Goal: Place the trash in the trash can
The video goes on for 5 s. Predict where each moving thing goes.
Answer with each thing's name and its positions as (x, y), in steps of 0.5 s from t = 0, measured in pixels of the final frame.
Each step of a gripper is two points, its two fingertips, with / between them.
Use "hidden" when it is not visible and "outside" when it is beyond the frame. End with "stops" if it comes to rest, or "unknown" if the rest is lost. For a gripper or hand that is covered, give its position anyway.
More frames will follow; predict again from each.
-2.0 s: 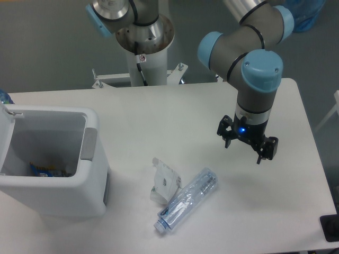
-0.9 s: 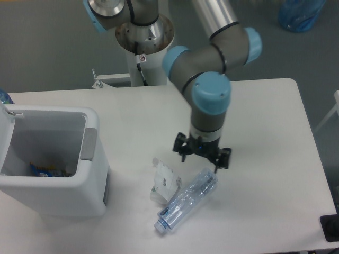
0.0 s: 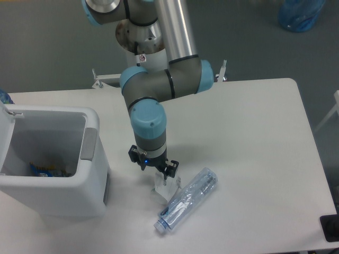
crumpled white wrapper: (165, 184) (158, 188) (151, 191) (147, 196) (144, 205) (117, 187) (67, 154) (46, 149) (62, 167) (57, 165) (57, 165)
gripper: (164, 176)/(145, 169) (156, 177)/(156, 177) (156, 180)/(156, 180) (160, 180)/(160, 180) (159, 194)/(159, 194) (136, 171)/(136, 171) (84, 137)/(84, 137) (63, 135)/(61, 134) (84, 138)/(42, 119) (124, 185)/(80, 169) (168, 218)/(128, 205)

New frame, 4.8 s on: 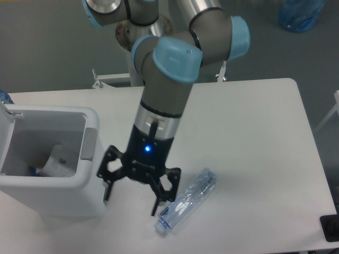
clear plastic bottle: (187, 201) (187, 201) (187, 201) (187, 201) (187, 201) (187, 201) (187, 200) (185, 199) (188, 208) (194, 219) (181, 218)
gripper: (153, 214)/(112, 200) (184, 230)/(146, 216) (194, 223)/(162, 208) (191, 221)/(163, 204) (184, 221)/(159, 203) (183, 222)/(159, 205) (181, 223)/(158, 207) (177, 225)/(161, 215) (179, 233)/(162, 223) (193, 249)/(172, 238) (186, 241)/(160, 229)

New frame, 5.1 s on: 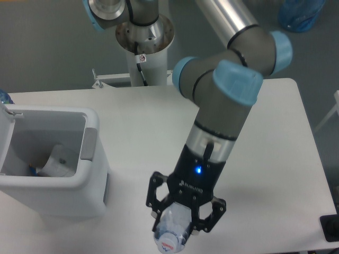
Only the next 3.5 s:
clear plastic bottle: (180, 218) (147, 179) (91, 153) (44, 149) (33, 152) (42, 151) (45, 151) (45, 151)
gripper: (182, 241)/(155, 228) (147, 204)/(117, 187) (89, 177)/(57, 156) (36, 170)/(5, 146) (13, 169)/outside (26, 161)/outside (75, 159)/(38, 126) (142, 168)/(102, 143)

